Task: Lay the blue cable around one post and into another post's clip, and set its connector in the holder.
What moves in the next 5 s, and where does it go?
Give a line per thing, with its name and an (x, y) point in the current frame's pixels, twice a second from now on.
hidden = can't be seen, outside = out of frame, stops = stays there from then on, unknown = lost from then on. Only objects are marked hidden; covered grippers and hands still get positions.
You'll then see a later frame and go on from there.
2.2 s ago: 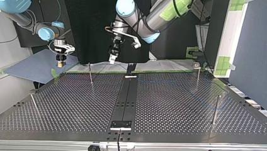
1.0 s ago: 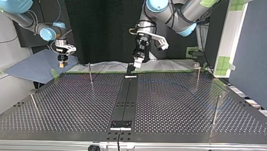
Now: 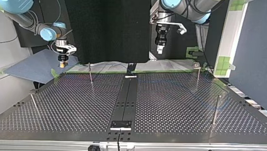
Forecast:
blue cable with connector: (165, 82) (165, 82) (165, 82) (165, 82) (165, 82) (165, 82) (164, 82) (161, 83) (158, 83) (153, 84) (151, 83)
robot's left gripper: (159, 51) (158, 41) (149, 38) (147, 39) (152, 38) (153, 40) (153, 40) (152, 40) stops
robot's right gripper: (64, 65) (65, 65) (65, 65) (65, 65) (65, 65) (63, 66) (58, 68) (56, 74) (52, 80) (48, 84) (44, 86)

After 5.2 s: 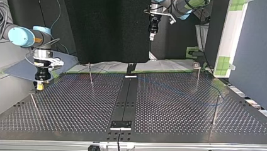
blue cable with connector: (150, 82) (147, 80) (147, 79) stops
robot's right gripper: (43, 86) (36, 87) (33, 84) (31, 82) (31, 81) (33, 85) (34, 84) (35, 87) stops

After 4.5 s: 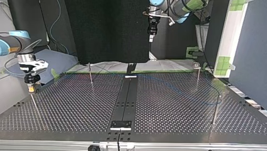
robot's right gripper: (35, 88) (35, 88) (35, 89) (35, 90) (35, 89) (35, 89) (35, 89) (34, 89) (33, 89) (30, 89) (25, 87)

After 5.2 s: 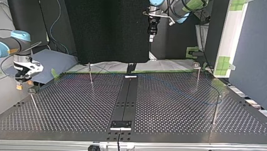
robot's left gripper: (151, 40) (151, 40) (150, 39) (149, 40) (148, 41) (150, 44) (153, 44) (156, 45) (160, 45) (157, 46) (156, 46)
robot's right gripper: (24, 85) (21, 80) (29, 79) (48, 71) (63, 65) (84, 62) (97, 58) (111, 52) (108, 54) (110, 52) (111, 52)

